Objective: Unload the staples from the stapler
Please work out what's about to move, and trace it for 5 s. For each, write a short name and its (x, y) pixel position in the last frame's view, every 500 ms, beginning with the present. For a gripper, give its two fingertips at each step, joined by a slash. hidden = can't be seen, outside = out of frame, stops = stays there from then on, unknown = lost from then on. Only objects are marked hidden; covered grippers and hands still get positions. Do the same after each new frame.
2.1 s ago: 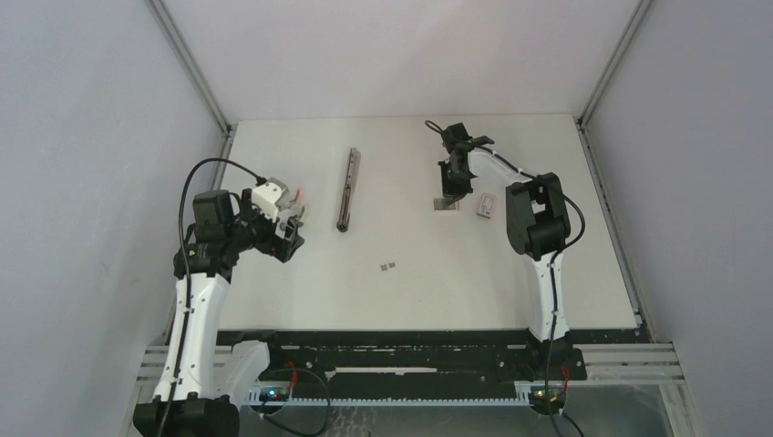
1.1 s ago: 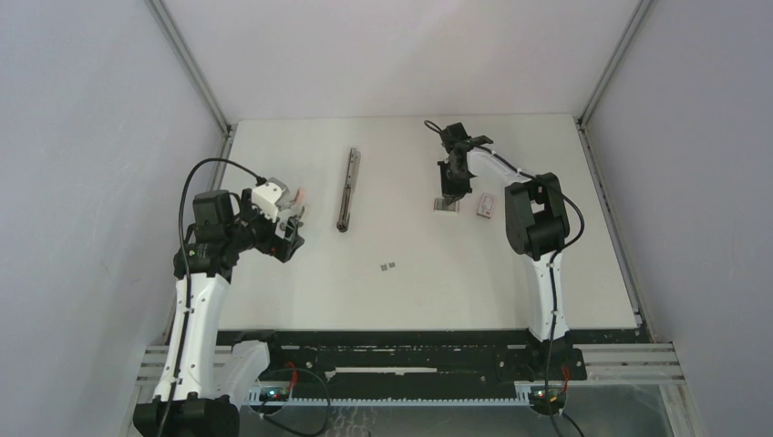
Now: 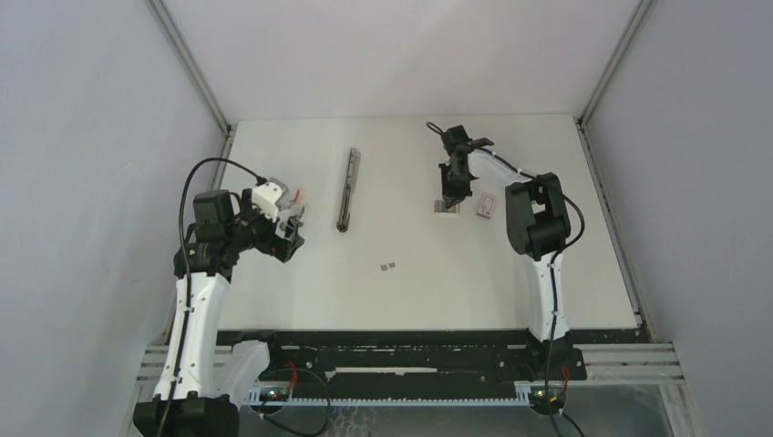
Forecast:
open staple box tray: (447, 206) (447, 206) (447, 206) (447, 207) (442, 209) (433, 211) stops
robot's right gripper: (448, 206)/(449, 206) (445, 201)/(450, 201) (448, 202)/(467, 204) (443, 206)/(464, 209) (434, 199)/(454, 204) (421, 202)/(441, 201) (405, 208)/(422, 196) (397, 252)/(408, 245) (392, 259)/(401, 253) (392, 264)/(399, 260) (393, 265)/(397, 262)

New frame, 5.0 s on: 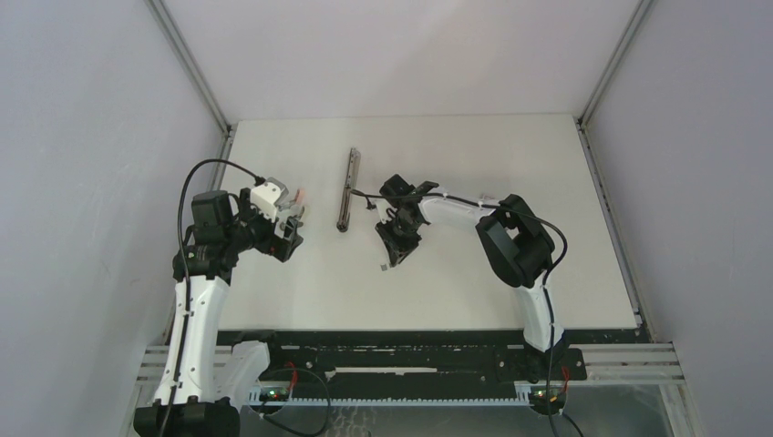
small gray staple strip: (393, 264) (393, 264) (393, 263) (394, 254) (425, 213) (434, 199) (434, 201) stops
robot's right gripper: (393, 265)/(397, 262) (393, 264)/(396, 263) (395, 263)/(396, 263) (396, 256)/(397, 256) (425, 208)/(425, 208) (439, 196)/(439, 195) (434, 205)/(435, 205) stops

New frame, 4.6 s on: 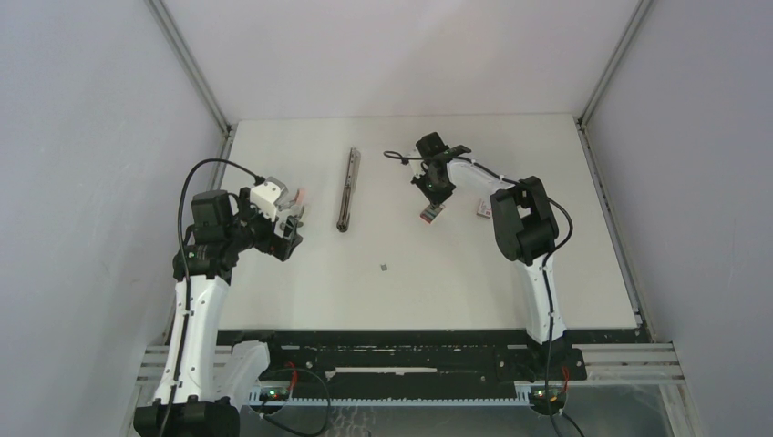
small gray staple strip: (384, 267) (384, 267) (384, 267) (384, 267) (384, 267) (384, 267) (384, 267) (384, 267) (384, 267) (386, 263) (403, 239)
robot's right gripper: (434, 207)/(435, 206) (433, 207)/(435, 205) (434, 206)/(436, 204) (431, 197)/(435, 194) (402, 231)/(407, 227) (392, 264)/(397, 260) (384, 266)/(390, 262) (383, 268)/(388, 264) (385, 267)/(388, 265) (387, 264)/(387, 264) (403, 236)/(403, 236)

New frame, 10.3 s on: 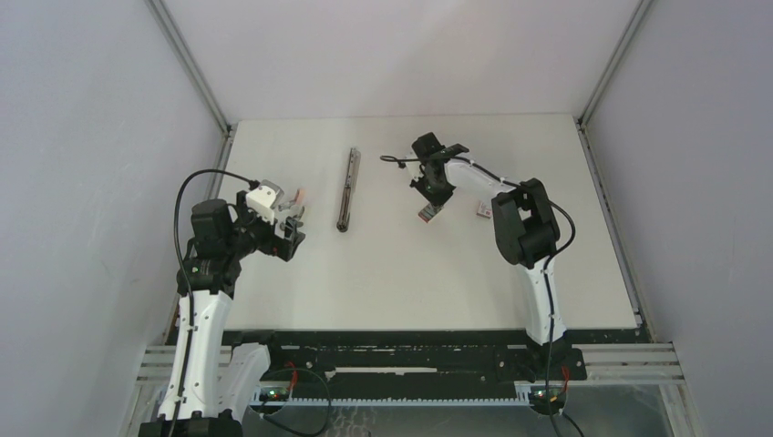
red and white staple box sleeve: (486, 205) (486, 205) (486, 205) (486, 205) (484, 205) (476, 202) (465, 197) (450, 195) (413, 217) (388, 231) (388, 231)
robot's left gripper: (273, 217)/(303, 234) (273, 217)/(304, 234) (273, 217)/(304, 234) (273, 218)/(304, 234) (274, 218)/(304, 235) (274, 218)/(304, 235) (273, 218)/(304, 235) (274, 218)/(304, 235) (273, 218)/(304, 235) (273, 217)/(304, 235) (285, 203)/(310, 228)
robot's right gripper: (437, 209)/(438, 207) (456, 189)/(470, 181) (494, 202)/(513, 202) (480, 203)/(502, 206) (472, 205)/(492, 206) (470, 206)/(484, 204) (465, 206)/(476, 202) (444, 189)/(454, 185) (391, 213)/(400, 205) (385, 235)/(397, 221) (409, 192)/(433, 173)

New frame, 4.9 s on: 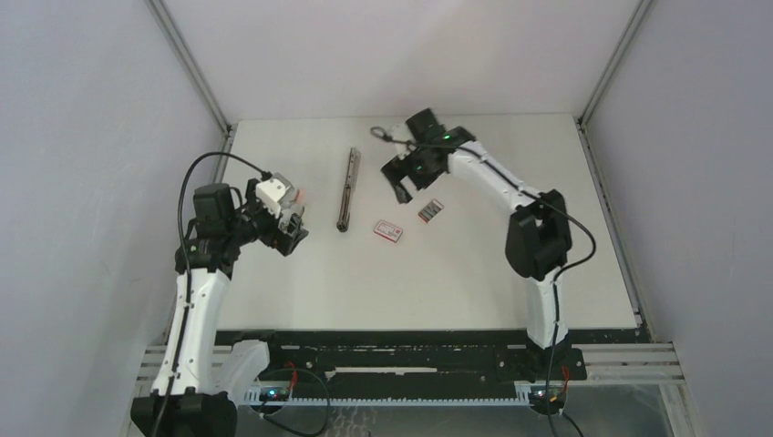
small gray staple strip: (434, 206) (434, 206) (434, 206) (434, 206) (434, 211) (434, 219) (434, 222) hidden hidden hidden hidden
small gray staple strip: (437, 204) (437, 204) (437, 204) (437, 204) (437, 210) (437, 220) (437, 223) hidden hidden hidden hidden
robot's left gripper: (281, 208)/(307, 231) (346, 190)/(351, 226) (373, 192)/(368, 223) (365, 195)/(366, 229) (360, 203)/(365, 237) (362, 202)/(368, 236) (366, 194)/(387, 213) (368, 198)/(391, 204) (372, 206)/(395, 205) (376, 206)/(397, 201) (372, 213)/(392, 205)
robot's right gripper: (401, 201)/(424, 181) (449, 180)/(471, 176) (432, 184)/(452, 182) (417, 187)/(433, 192) (418, 199)/(431, 204) (427, 217)/(441, 215) (439, 209)/(453, 192) (436, 219)/(445, 196) (426, 223)/(432, 199) (430, 230)/(434, 209) (431, 231)/(434, 211)

